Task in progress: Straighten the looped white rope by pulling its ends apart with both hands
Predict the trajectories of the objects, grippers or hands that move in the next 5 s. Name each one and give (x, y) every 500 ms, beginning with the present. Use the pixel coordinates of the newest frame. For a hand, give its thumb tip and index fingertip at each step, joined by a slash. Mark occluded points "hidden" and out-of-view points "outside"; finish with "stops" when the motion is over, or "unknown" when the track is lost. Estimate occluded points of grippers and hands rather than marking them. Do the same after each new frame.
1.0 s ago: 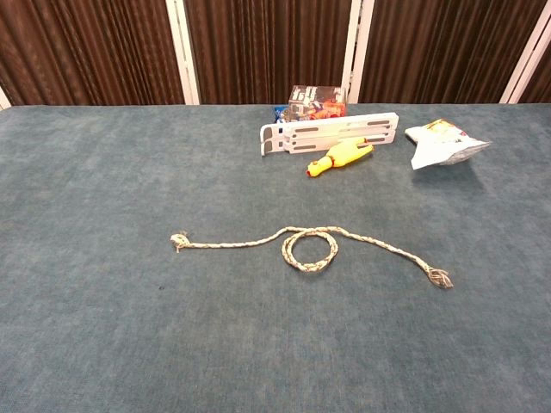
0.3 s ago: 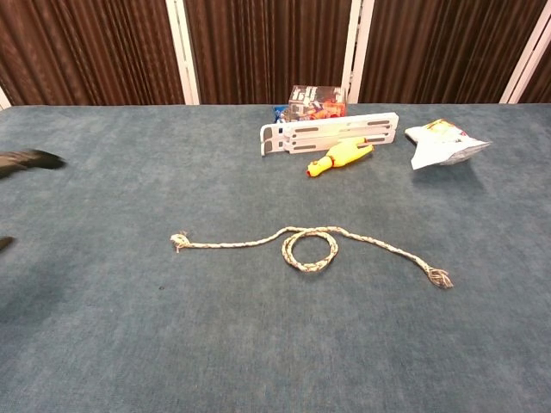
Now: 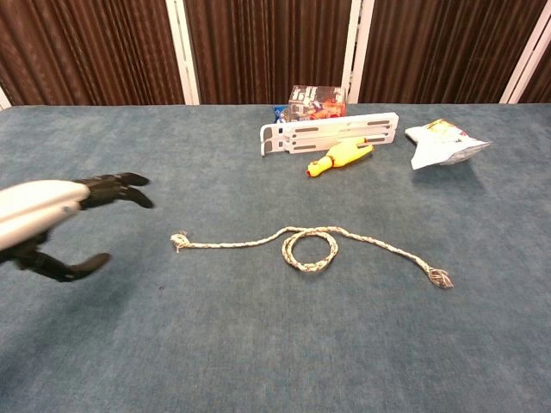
white braided rope: (312, 248) (312, 248) (312, 248) (312, 248) (312, 249) (307, 248) (296, 250) (290, 248) stops
left robot hand: (108, 256)/(152, 206) (187, 262)/(218, 226) (185, 261)/(206, 242) (184, 253)/(194, 243) (185, 251)/(189, 245) (173, 243)/(176, 237) (146, 245)/(149, 239) (131, 234)/(134, 228) (127, 229)/(129, 223) stops
right robot hand: outside outside outside outside outside outside (522, 283)/(476, 199) (453, 297)/(427, 252) (441, 283)/(426, 252) (439, 279)/(431, 262) (442, 282)/(437, 270)

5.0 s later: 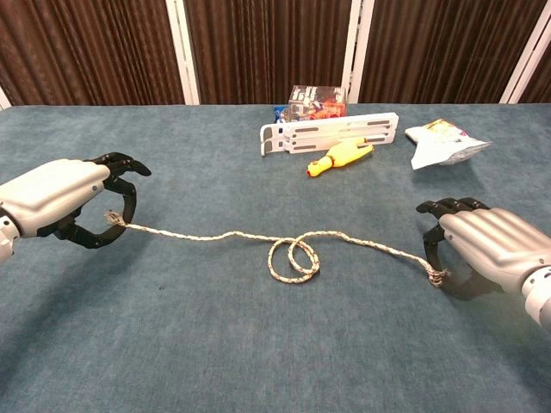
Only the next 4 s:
white braided rope: (287, 248) (287, 246) (290, 241) (305, 234) (308, 217) (310, 208) (311, 225) (315, 233) (317, 236)
left robot hand: (123, 227)/(126, 222) (117, 223)/(120, 217) (104, 213)/(108, 207) (45, 206)/(48, 200) (23, 213)/(27, 206) (19, 221)/(22, 215) (26, 230)/(29, 225) (23, 237)/(50, 196) (9, 217)/(26, 153)
right robot hand: (442, 282)/(437, 270) (447, 268)/(442, 258) (472, 229)/(467, 219) (549, 189)/(549, 180) outside outside outside outside outside

